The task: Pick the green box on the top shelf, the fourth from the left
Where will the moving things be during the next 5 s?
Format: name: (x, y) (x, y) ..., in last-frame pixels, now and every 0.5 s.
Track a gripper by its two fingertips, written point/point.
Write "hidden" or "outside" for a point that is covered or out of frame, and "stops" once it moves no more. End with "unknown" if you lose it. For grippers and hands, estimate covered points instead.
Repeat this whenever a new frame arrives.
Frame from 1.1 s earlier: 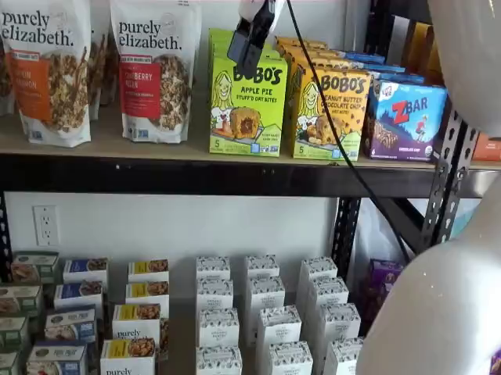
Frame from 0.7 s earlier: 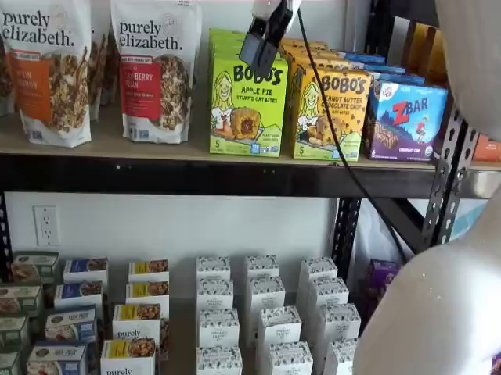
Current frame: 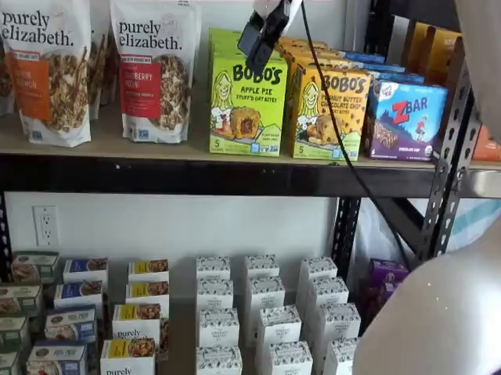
robot gripper with black fingers: (254, 71)/(244, 52) (248, 65)/(241, 42) (248, 61)/(242, 37) (250, 64)/(245, 41) (254, 75)/(247, 53) (258, 85)/(251, 63) (260, 91)/(253, 69) (259, 92)/(253, 72) (257, 94)/(254, 79) stops

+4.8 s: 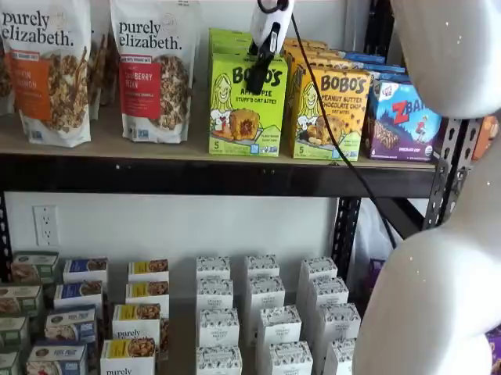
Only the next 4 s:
green Bobo's apple pie box: (247, 105) (247, 105) (247, 105) (246, 104) (250, 102) (257, 100) (266, 97) (283, 99) (297, 108)
robot gripper with black fingers: (254, 92)/(251, 80) (255, 93)/(253, 80) (254, 93)/(252, 80) (253, 92)/(250, 80) (257, 88)/(254, 76) (264, 84)/(260, 72) (274, 80)/(270, 68) (292, 83)/(287, 70) (307, 91)/(301, 78)

